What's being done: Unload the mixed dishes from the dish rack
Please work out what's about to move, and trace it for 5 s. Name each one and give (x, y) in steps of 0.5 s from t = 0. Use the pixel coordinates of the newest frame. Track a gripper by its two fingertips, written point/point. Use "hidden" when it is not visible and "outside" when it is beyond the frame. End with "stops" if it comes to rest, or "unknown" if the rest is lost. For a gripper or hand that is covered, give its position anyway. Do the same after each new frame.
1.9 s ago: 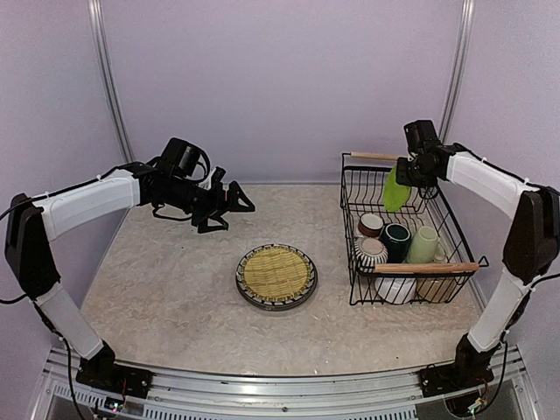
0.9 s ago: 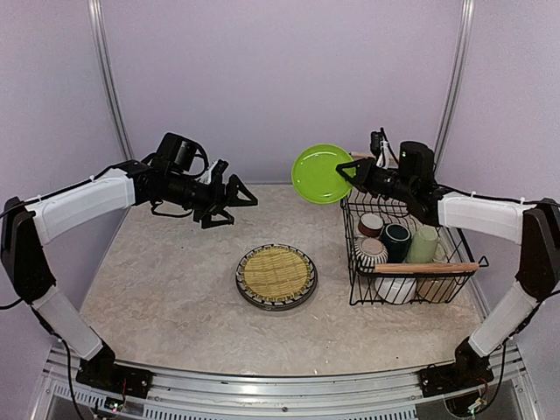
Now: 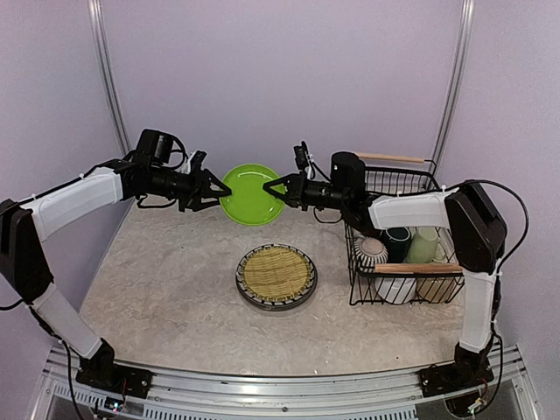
green plate: (253, 194) (252, 196) (257, 200) (274, 240) (281, 261) (281, 268) (278, 271) stops
white and brown cup: (369, 230) (369, 230) (369, 230) (369, 230) (369, 230) (369, 230) (369, 230) (369, 230) (369, 230) (369, 230) (372, 217)
robot's left gripper: (224, 200)/(231, 192) (230, 200)/(231, 198) (235, 207)/(236, 206) (254, 250)/(255, 249) (258, 269)/(260, 268) (258, 273)/(264, 269) (246, 270)/(266, 257) (231, 231)/(256, 212) (231, 227)/(255, 207) (233, 233)/(255, 212) (235, 233)/(257, 210)
robot's right gripper: (265, 188)/(265, 188) (263, 189)/(264, 189) (276, 191)/(287, 200) (336, 156)/(361, 168) (347, 164)/(375, 174) (352, 166)/(380, 177) (360, 176)/(392, 183) (358, 202)/(392, 200) (356, 217)/(384, 212) (358, 225)/(378, 222) (363, 208)/(384, 205)

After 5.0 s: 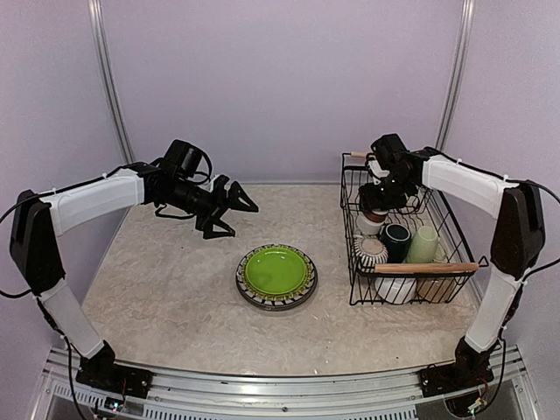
white and brown cup: (372, 217) (366, 193) (323, 187) (282, 193) (273, 198) (271, 201) (247, 208) (227, 231) (224, 245) stops
robot's left gripper: (235, 233)/(257, 210) (239, 230)/(260, 206) (258, 222)/(261, 195) (256, 199)/(251, 183) (261, 202)/(259, 195) (258, 200)/(258, 199) (241, 193)/(241, 192) (230, 238)/(231, 238) (226, 245)/(236, 247) (223, 233)/(245, 236) (218, 206)/(243, 202)
robot's right gripper: (363, 208)/(384, 205) (375, 189)/(396, 193) (323, 170)/(336, 172) (279, 185)/(290, 186) (275, 181)/(285, 183) (273, 187)/(282, 190) (301, 181)/(326, 187) (318, 190)/(347, 194) (323, 196)/(353, 199) (338, 197)/(372, 199) (383, 201)/(419, 204)

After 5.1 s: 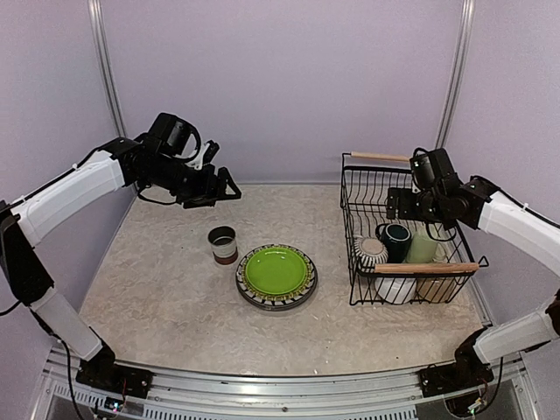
dark green mug: (395, 243) (395, 243) (395, 243) (394, 243) (390, 242) (393, 232) (397, 218) (393, 196) (365, 184) (338, 183) (329, 184)
robot's left gripper: (216, 202)/(240, 196) (211, 193)/(235, 186) (206, 158)/(231, 150) (205, 178)/(231, 172) (205, 180)/(231, 174) (208, 181)/(232, 173) (214, 186)/(236, 174) (236, 178)/(249, 159) (299, 184)/(301, 161) (319, 179)/(316, 159) (323, 180)/(322, 176)
robot's right gripper: (388, 204)/(424, 207) (382, 221)/(415, 220) (383, 229)/(414, 225) (380, 232)/(406, 229) (376, 235)/(402, 232) (378, 225)/(405, 224) (388, 204)/(415, 208) (392, 180)/(414, 189) (370, 163)/(378, 172) (337, 170)/(343, 177) (332, 166)/(336, 174)

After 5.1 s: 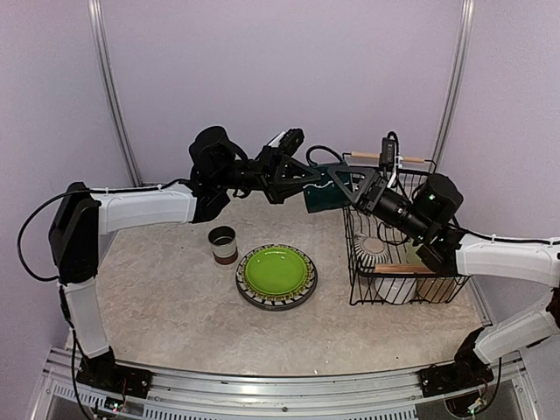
dark green mug: (327, 185) (276, 216) (206, 252) (195, 272) (200, 274) stops
robot's left gripper: (320, 180)/(320, 178) (280, 208)/(281, 206) (208, 252)/(210, 252) (209, 274)/(211, 274) (197, 277)/(217, 275) (181, 256)/(216, 253) (185, 175)/(218, 170) (192, 180)/(220, 177) (192, 181)/(219, 176) (199, 189)/(225, 184) (201, 190)/(227, 184)
robot's right gripper: (331, 168)/(335, 177) (341, 167)/(355, 178) (356, 170)/(376, 181) (364, 168)/(385, 179) (362, 174)/(385, 185) (373, 176)/(403, 186) (401, 203)/(437, 205) (411, 224)/(444, 225) (407, 237)/(437, 236) stops

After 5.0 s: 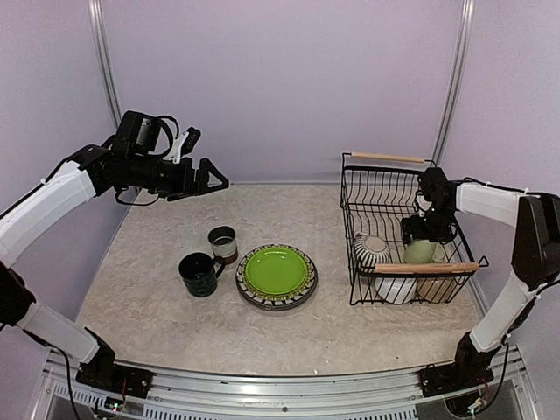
pale green mug: (423, 248) (420, 246) (417, 242) (412, 231) (407, 210) (400, 200) (389, 203) (376, 199) (385, 199) stops
striped cup: (371, 252) (372, 252) (373, 251) (373, 251) (373, 251) (373, 251) (373, 251) (373, 248) (377, 244) (376, 241) (375, 237)
robot's left gripper: (201, 190)/(227, 184) (201, 190)/(227, 184) (202, 190)/(227, 184) (205, 193)/(230, 186) (217, 194)/(237, 178) (253, 194)/(265, 166) (293, 194)/(303, 168) (288, 204)/(301, 181) (261, 195)/(279, 176) (238, 186)/(259, 175) (231, 193)/(252, 183)
robot's right gripper: (405, 241)/(435, 240) (409, 237)/(431, 237) (406, 225)/(428, 228) (406, 214)/(426, 223) (410, 186)/(424, 200) (410, 174)/(415, 190) (403, 169)/(407, 184) (393, 179)/(393, 179) (390, 194)/(400, 196) (379, 193)/(399, 194) (382, 185)/(405, 184)

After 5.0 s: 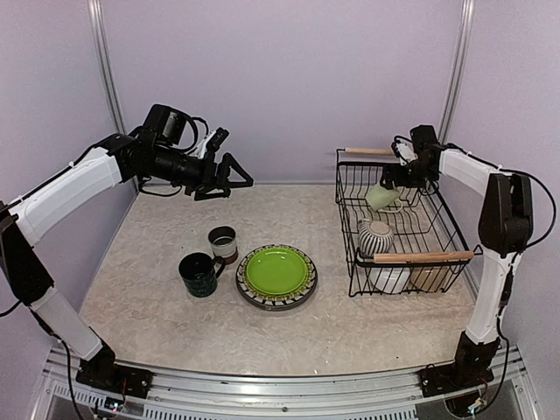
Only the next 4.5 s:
pale green mug: (384, 194) (382, 194) (381, 187) (378, 174) (313, 166) (299, 197) (302, 219) (299, 225) stops
robot's left gripper: (230, 193)/(252, 183) (231, 194)/(252, 185) (233, 196)/(254, 187) (233, 195)/(254, 187) (223, 189)/(245, 180) (218, 182)/(240, 172) stops
robot's right gripper: (382, 184)/(404, 183) (376, 189)/(385, 189) (369, 195)/(370, 195) (371, 172)/(372, 172) (299, 163)/(300, 162) (285, 205)/(287, 205) (290, 229)/(291, 229) (281, 224)/(294, 219) (306, 173)/(333, 166) (378, 228)/(411, 224)

